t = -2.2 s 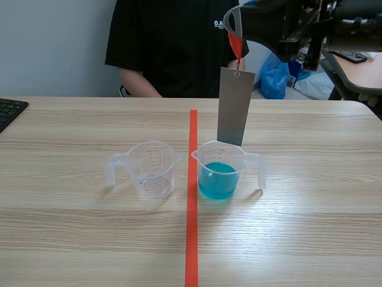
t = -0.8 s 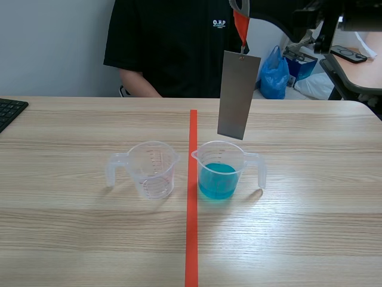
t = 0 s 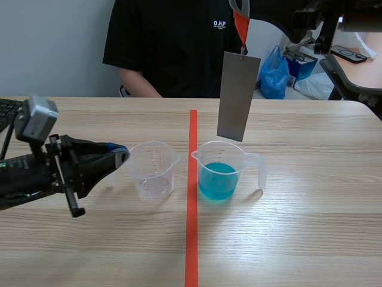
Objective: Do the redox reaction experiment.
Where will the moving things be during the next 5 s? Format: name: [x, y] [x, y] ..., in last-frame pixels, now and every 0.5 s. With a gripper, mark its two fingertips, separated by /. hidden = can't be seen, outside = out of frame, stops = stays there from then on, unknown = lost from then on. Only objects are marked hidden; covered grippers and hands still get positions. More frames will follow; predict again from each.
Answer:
robot's left gripper: [125, 150]/[125, 150] [171, 135]/[171, 135] [194, 135]/[194, 135] [217, 132]/[217, 132] [205, 134]/[205, 134] [206, 134]/[206, 134] [206, 134]/[206, 134] [203, 135]/[203, 135] [136, 139]/[136, 139] [30, 194]/[30, 194] outside

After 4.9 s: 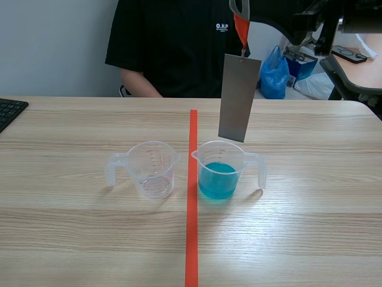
metal plate with red tape tab: [239, 90] [239, 91] [235, 92] [194, 92] [152, 92] [130, 96] [135, 106] [142, 124] [152, 139] [152, 152] [143, 159]
robot's right gripper: [237, 2]/[238, 1] [237, 2]/[238, 1] [229, 6]/[229, 5] [184, 3]/[185, 3] [120, 14]/[121, 13] [101, 7]/[102, 6] [108, 27]/[109, 26] [114, 58]/[115, 57] [132, 82]/[133, 82] [126, 99]/[127, 99] [93, 125]/[129, 91]

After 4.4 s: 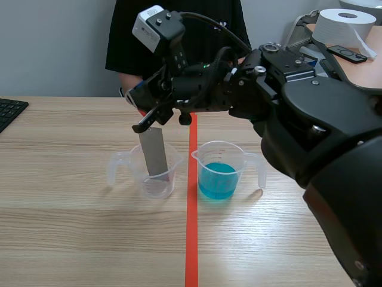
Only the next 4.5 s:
metal plate with red tape tab: [153, 150] [145, 157] [137, 165] [130, 170] stops
robot's right gripper: [131, 97]/[131, 96] [103, 124]/[133, 94] [86, 120]/[126, 88] [147, 162]/[184, 113] [212, 209]/[249, 147] [239, 234]/[278, 161] [241, 231]/[279, 158] [243, 233]/[281, 159] [247, 240]/[283, 166] [246, 238]/[283, 164]

